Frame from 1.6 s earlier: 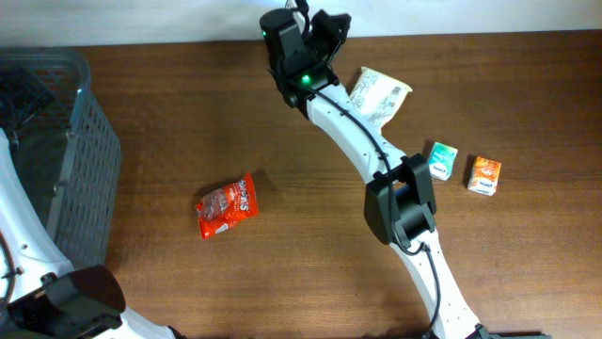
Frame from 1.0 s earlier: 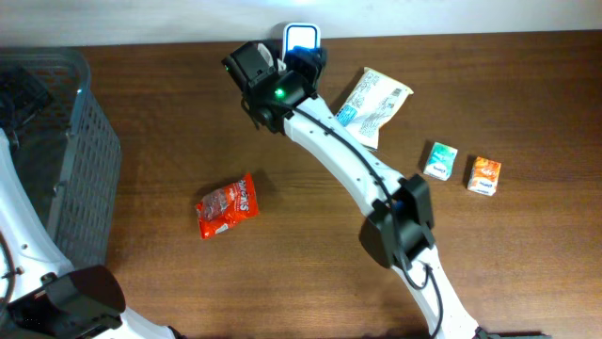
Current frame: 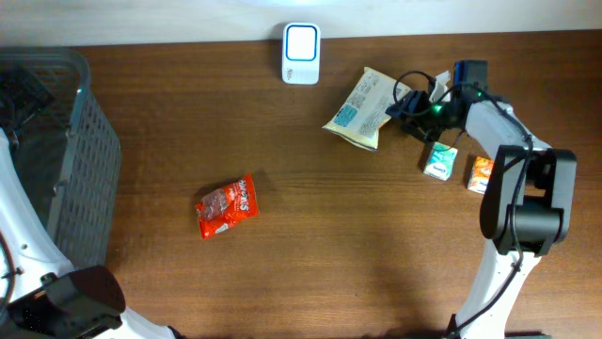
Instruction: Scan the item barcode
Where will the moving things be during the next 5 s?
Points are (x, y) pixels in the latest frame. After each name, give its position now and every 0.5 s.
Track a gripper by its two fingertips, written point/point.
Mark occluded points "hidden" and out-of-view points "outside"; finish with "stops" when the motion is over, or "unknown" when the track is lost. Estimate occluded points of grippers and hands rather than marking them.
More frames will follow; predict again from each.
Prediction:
white snack bag: (369, 108) (370, 118) (371, 106) (370, 25) (346, 30) (329, 33) (325, 36) (345, 40) (422, 95) (465, 164) (463, 186)
teal tissue pack: (440, 161) (440, 161) (440, 161) (440, 161) (440, 161) (440, 161) (440, 161) hidden (440, 161) (433, 160) (427, 159)
right gripper: (388, 110)/(399, 124) (385, 118)/(391, 127) (380, 105)/(385, 110) (368, 33)/(375, 34) (340, 32)/(348, 32) (324, 33)/(330, 31) (319, 36)/(325, 34) (341, 38)/(348, 38) (420, 95)/(424, 99) (474, 142)/(481, 153) (399, 162)/(408, 176)

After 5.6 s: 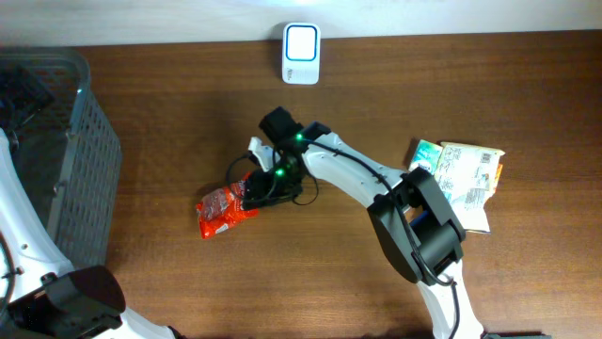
red snack bag: (227, 206) (236, 208) (270, 208) (285, 207) (314, 195) (325, 182) (310, 186) (306, 204) (315, 199) stops
right gripper: (242, 188)/(245, 205) (255, 188)/(258, 198) (282, 188)/(285, 195) (284, 193)/(284, 205) (309, 189)/(313, 196) (317, 181)/(321, 187) (295, 184)/(300, 191) (289, 192)/(299, 195) (299, 180)/(314, 182) (291, 184)/(303, 191) (258, 182)/(265, 199)

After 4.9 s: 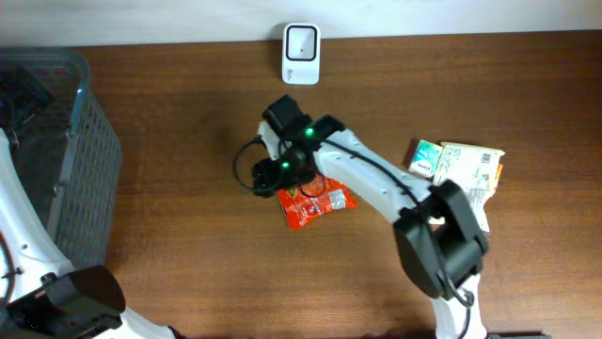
red snack bag: (316, 200) (317, 200) (315, 199) (315, 194) (315, 178) (314, 169) (309, 167) (303, 165) (297, 164) (294, 166) (312, 177)
right gripper: (256, 179)/(262, 195) (268, 192)/(275, 214) (305, 212)/(327, 218) (327, 198)/(345, 201) (323, 162)/(332, 173) (320, 150)/(324, 161) (318, 151)/(319, 160) (311, 148)/(312, 155) (304, 148)/(306, 154) (303, 151)/(306, 157) (318, 161)/(322, 169)

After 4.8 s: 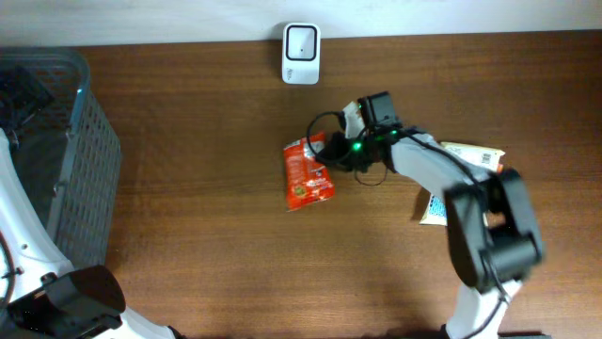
red snack bag: (308, 171) (319, 185) (317, 191) (312, 196) (305, 201) (302, 202) (326, 178) (324, 147) (327, 127) (338, 121) (346, 28)
right gripper: (317, 153)/(320, 160) (320, 173)/(325, 181) (313, 179)/(318, 187) (303, 182)/(308, 188) (293, 183)/(298, 189) (292, 176)/(297, 181) (313, 150)/(319, 155) (314, 120)/(317, 126) (318, 100)/(320, 106) (327, 94)/(330, 100) (339, 30)/(345, 31)

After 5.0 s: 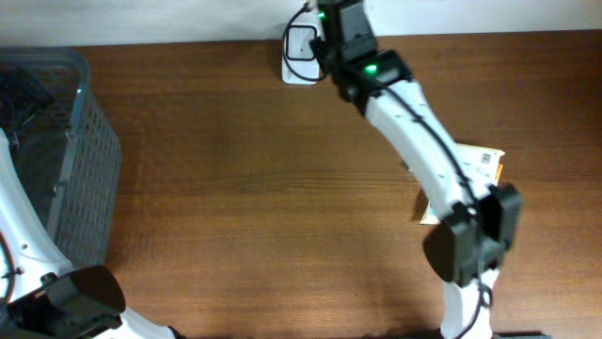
red snack bag: (346, 28) (320, 33) (320, 30) (319, 35) (318, 41) (318, 40) (319, 30) (361, 62) (431, 123) (469, 172) (428, 191)
right gripper: (339, 30)/(345, 31) (314, 26)/(321, 30) (305, 23)/(311, 26) (301, 28)/(308, 30) (299, 34)/(306, 37) (299, 32)/(306, 35) (300, 22)/(306, 25) (343, 47)/(349, 52) (416, 98)/(420, 105) (462, 137)/(467, 147) (446, 142)/(458, 163)

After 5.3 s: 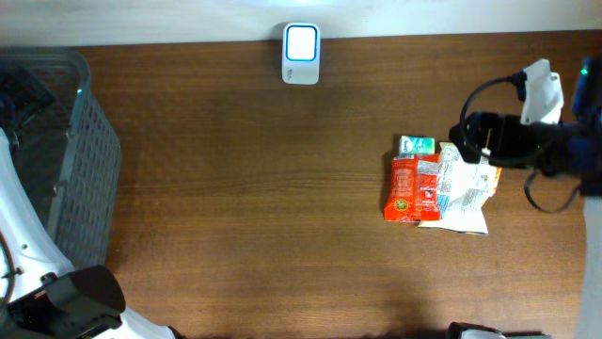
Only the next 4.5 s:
left gripper: (17, 70)/(51, 98) (17, 70)/(51, 98) (17, 70)/(51, 98) (17, 70)/(51, 98) (17, 70)/(51, 98) (17, 70)/(51, 98) (19, 71)/(53, 99) (28, 89)/(70, 109) (26, 155)/(99, 137) (86, 205)/(142, 183)
right gripper: (453, 133)/(468, 158) (455, 131)/(468, 166) (461, 134)/(472, 176) (433, 195)/(494, 186) (424, 203)/(480, 193) (419, 207)/(472, 198) stops

